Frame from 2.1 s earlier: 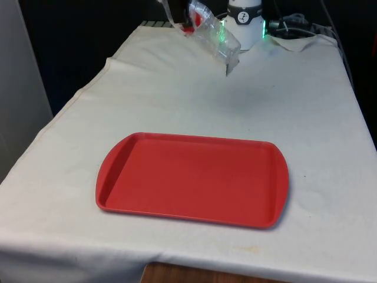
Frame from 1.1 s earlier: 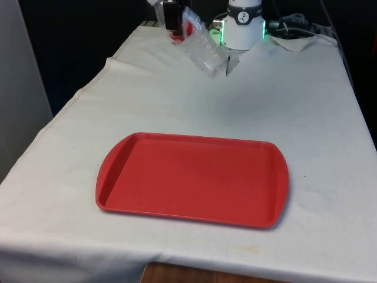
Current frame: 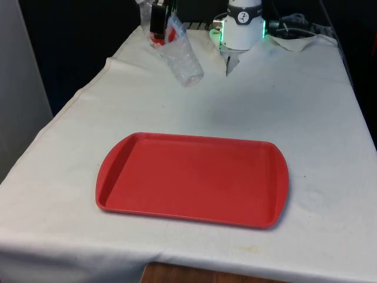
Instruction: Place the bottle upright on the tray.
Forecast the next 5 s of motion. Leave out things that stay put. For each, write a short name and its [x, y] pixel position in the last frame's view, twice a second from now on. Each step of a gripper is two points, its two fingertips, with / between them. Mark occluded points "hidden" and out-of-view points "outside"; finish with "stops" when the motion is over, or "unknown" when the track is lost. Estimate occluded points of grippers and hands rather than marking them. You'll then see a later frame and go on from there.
clear plastic bottle: [171, 41] [162, 42] [152, 43] [143, 47] [136, 53] [139, 63] [144, 76] [147, 91] [153, 107] [161, 121] [166, 129]
black robot gripper: [157, 32]/[160, 29] [149, 34]/[152, 30] [141, 35]/[144, 31] [133, 37]/[137, 33] [127, 42]/[131, 37] [132, 53]/[135, 48] [138, 66]/[142, 62] [142, 83]/[145, 78] [148, 102]/[152, 96] [157, 117]/[160, 111] [162, 126]/[165, 120]

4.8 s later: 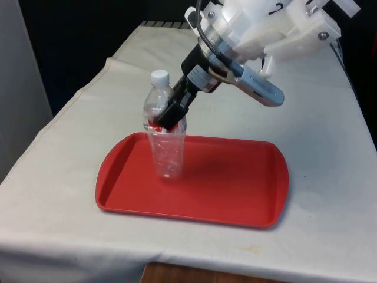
clear plastic bottle: [166, 129] [166, 130] [170, 133] [171, 135] [172, 136] [172, 135] [168, 135] stops
black robot gripper: [162, 125]/[165, 119] [163, 127]/[166, 121] [167, 131]/[170, 125] [168, 132]/[170, 126] [168, 133]/[171, 127] [168, 133]/[170, 127] [164, 136]/[172, 119] [161, 139]/[174, 113] [163, 138]/[176, 113] [167, 138]/[180, 113] [173, 137]/[185, 111]

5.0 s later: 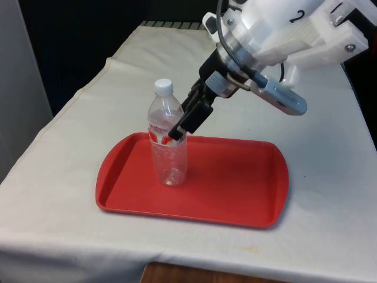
black robot gripper: [173, 137]/[185, 111] [181, 125]/[191, 100] [190, 112]/[198, 88] [190, 95]/[200, 72] [189, 82]/[200, 60] [192, 76]/[202, 55] [195, 72]/[204, 52] [199, 64]/[205, 44] [202, 53]/[207, 33] [205, 43]/[210, 24] [209, 35]/[213, 16]

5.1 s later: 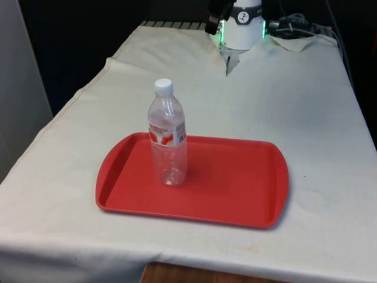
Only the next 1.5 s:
black robot gripper: [210, 33]/[213, 14] [205, 33]/[209, 14] [198, 36]/[202, 17] [191, 37]/[196, 18]

